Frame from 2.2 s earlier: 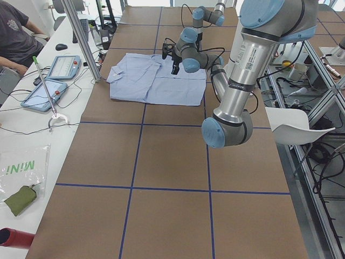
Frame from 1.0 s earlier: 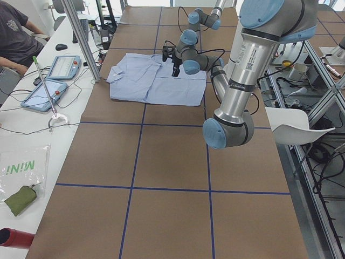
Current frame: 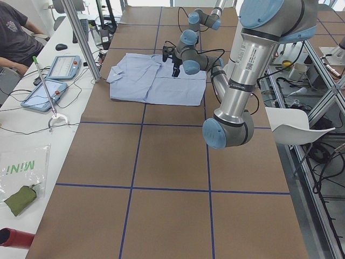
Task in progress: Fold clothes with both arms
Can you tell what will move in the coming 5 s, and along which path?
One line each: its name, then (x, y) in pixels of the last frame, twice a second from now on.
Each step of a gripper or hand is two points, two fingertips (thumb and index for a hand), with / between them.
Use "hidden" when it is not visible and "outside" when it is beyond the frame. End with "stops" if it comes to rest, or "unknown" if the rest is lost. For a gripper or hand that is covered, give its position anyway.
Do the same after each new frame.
robot's left gripper: (173, 76)/(173, 64) (173, 76)/(173, 64) (173, 76)/(173, 64) (173, 76)/(173, 64) (174, 78)/(174, 66) (185, 92)/(185, 81) (191, 103)/(191, 93) (191, 108)/(191, 99) stops
robot's right gripper: (194, 59)/(194, 55) (194, 58)/(194, 57) (194, 58)/(194, 57) (194, 57)/(195, 57) (194, 56)/(194, 56) (192, 54)/(192, 54) stops

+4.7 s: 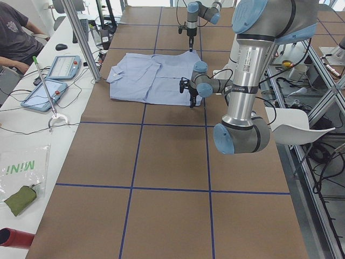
light blue shirt: (157, 79) (157, 79) (157, 79) (157, 79) (157, 79) (156, 78) (154, 78) (154, 77) (155, 74) (158, 73) (160, 72)
robot's left gripper: (191, 108)/(191, 101) (192, 107)/(192, 102) (192, 107)/(192, 103) (192, 105)/(192, 104) (192, 102)/(192, 102) (188, 97)/(188, 96) (186, 99)/(186, 99) (188, 93)/(188, 93) (193, 86)/(193, 86) (194, 84)/(194, 84) (199, 80)/(199, 80)
robot's right gripper: (191, 52)/(191, 52) (191, 52)/(191, 52) (190, 51)/(190, 51) (190, 51)/(190, 51) (190, 51)/(190, 51) (188, 48)/(188, 48) (186, 46)/(186, 46) (186, 45)/(186, 45) (188, 42)/(188, 42) (190, 40)/(190, 40) (193, 37)/(193, 37)

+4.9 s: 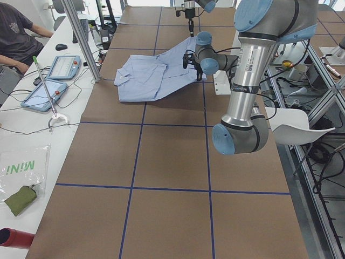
light blue shirt: (160, 72) (162, 73) (164, 75) (164, 76) (160, 77) (156, 78) (153, 77) (151, 77) (149, 77) stops
robot's left gripper: (199, 81)/(199, 80) (204, 81)/(204, 81) (205, 83)/(205, 83) (194, 85)/(194, 85) (184, 87)/(184, 87) (176, 86)/(176, 86) (165, 83)/(165, 83) (155, 83)/(155, 83) (147, 89)/(147, 88) (143, 96)/(143, 96) (139, 95)/(139, 95)
robot's right gripper: (192, 38)/(192, 38) (196, 34)/(196, 34) (194, 33)/(194, 33) (189, 34)/(189, 33) (181, 34)/(181, 34) (170, 35)/(170, 35) (161, 34)/(161, 34) (155, 34)/(155, 34) (149, 38)/(149, 38) (144, 43)/(144, 43) (141, 45)/(141, 45)

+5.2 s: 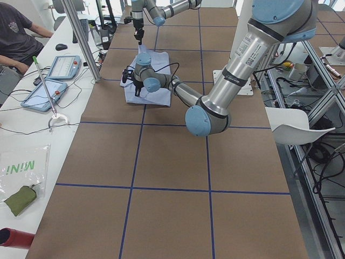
robot's left gripper: (138, 96)/(138, 96) (136, 98)/(136, 98) (135, 96)/(135, 96) (134, 97)/(135, 94) (130, 98)/(133, 87) (131, 97)/(133, 85) stops
robot's right gripper: (141, 45)/(141, 45) (141, 46)/(141, 46) (142, 46)/(142, 46) (141, 46)/(143, 45) (146, 47)/(150, 44) (158, 51)/(161, 48) (164, 57)/(166, 53) (165, 57)/(166, 54) (163, 55)/(164, 53) (164, 57)/(165, 55) (165, 56)/(165, 56)

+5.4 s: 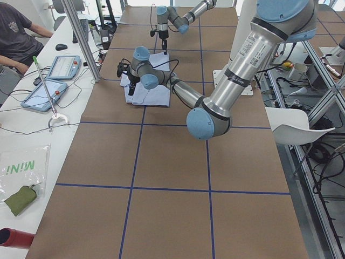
light blue shirt: (147, 80) (155, 76) (163, 72) (173, 68) (182, 65) stops
robot's left gripper: (130, 95)/(133, 84) (129, 95)/(132, 84) (129, 94)/(132, 83) (130, 94)/(132, 83) (134, 91)/(136, 79) (161, 85)/(161, 73) (178, 84)/(175, 74) (183, 90)/(179, 81) (182, 93)/(179, 85) stops
robot's right gripper: (166, 55)/(166, 55) (175, 51)/(175, 51) (190, 46)/(190, 46) (207, 44)/(207, 44) (209, 45)/(208, 44) (187, 34)/(188, 33) (179, 30)/(180, 29) stops

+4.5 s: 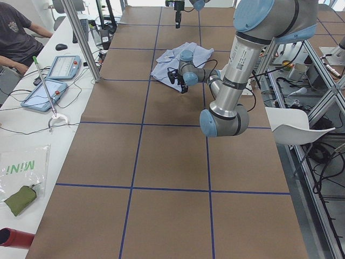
light blue shirt: (182, 65) (181, 65) (181, 65) (181, 65) (176, 69) (170, 74) (163, 77) (157, 79) (156, 79) stops
hand on the left: (29, 67)/(25, 73) (28, 67)/(25, 73) (28, 67)/(25, 73) (28, 67)/(25, 73) (34, 58)/(33, 62) (41, 48)/(42, 51) (44, 43)/(46, 46) (44, 44)/(45, 47) (43, 45)/(45, 48) stops
robot's left gripper: (183, 93)/(179, 85) (182, 93)/(179, 86) (181, 93)/(179, 87) (181, 91)/(179, 88) (177, 89)/(177, 89) (154, 91)/(154, 91) (130, 88)/(130, 88) (119, 84)/(119, 84) (118, 83)/(118, 83) (116, 86)/(117, 78) (120, 94)/(121, 82)
robot's right gripper: (177, 29)/(179, 29) (177, 30)/(179, 29) (177, 29)/(178, 29) (177, 29)/(178, 29) (176, 28)/(178, 28) (174, 28)/(176, 27) (173, 27)/(175, 27) (173, 27)/(175, 27) (173, 28)/(175, 27) (172, 28)/(174, 27) (168, 38)/(170, 34)

